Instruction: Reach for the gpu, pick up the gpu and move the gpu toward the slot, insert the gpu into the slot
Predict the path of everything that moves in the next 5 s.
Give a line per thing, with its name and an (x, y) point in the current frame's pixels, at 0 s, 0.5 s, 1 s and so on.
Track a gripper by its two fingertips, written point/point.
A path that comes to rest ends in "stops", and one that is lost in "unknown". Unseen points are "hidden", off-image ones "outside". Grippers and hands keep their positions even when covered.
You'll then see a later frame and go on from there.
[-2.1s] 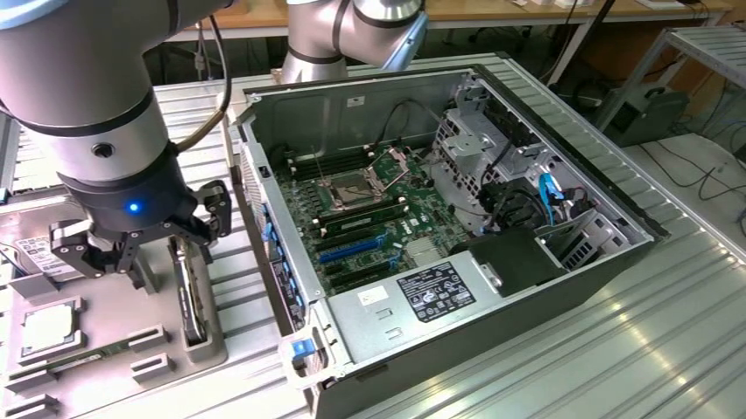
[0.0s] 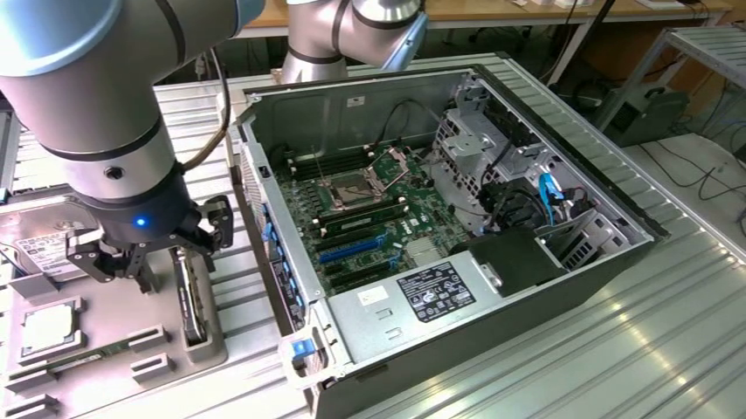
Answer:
gripper: (209, 267)/(151, 285) (210, 271)/(153, 288) (211, 275)/(155, 291) (212, 276)/(156, 293) (212, 277)/(157, 294) (212, 277)/(157, 294) (208, 280)/(163, 293) (200, 283)/(173, 291) (200, 283)/(174, 291) stops

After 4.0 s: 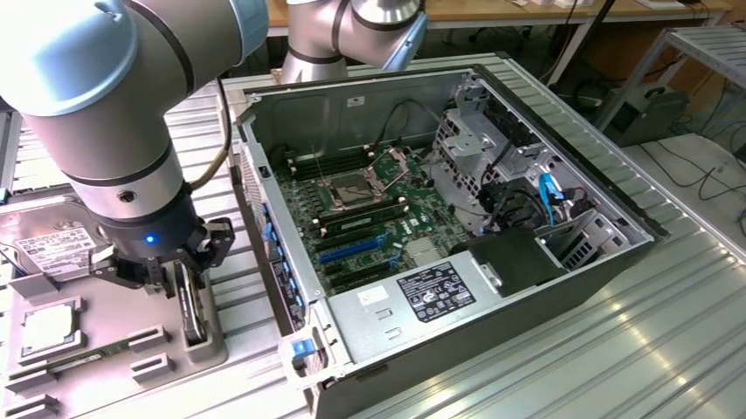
graphics card: (188, 287) (187, 287) (186, 287) (186, 287) (183, 281) (179, 272) (175, 264) (169, 253) (163, 243) (157, 232) (153, 222)
gripper: (200, 283)/(174, 291) (197, 285)/(178, 290) (195, 285)/(179, 290) (195, 285)/(179, 290) (193, 278)/(176, 283) (188, 267)/(170, 271) (184, 257)/(166, 262) (180, 246)/(161, 251) (175, 235)/(155, 240) (169, 221)/(149, 226) (163, 206)/(142, 211)

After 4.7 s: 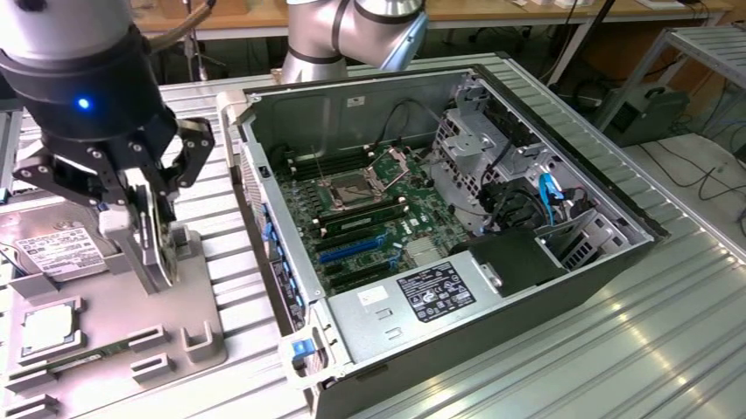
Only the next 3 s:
graphics card: (155, 228) (151, 219) (147, 209) (142, 198) (136, 184) (135, 175) (140, 174)
gripper: (167, 215)/(146, 220) (162, 204)/(140, 209) (160, 199)/(138, 204) (152, 179)/(128, 184) (145, 161)/(120, 166) (143, 154)/(117, 160) (147, 154)/(121, 159)

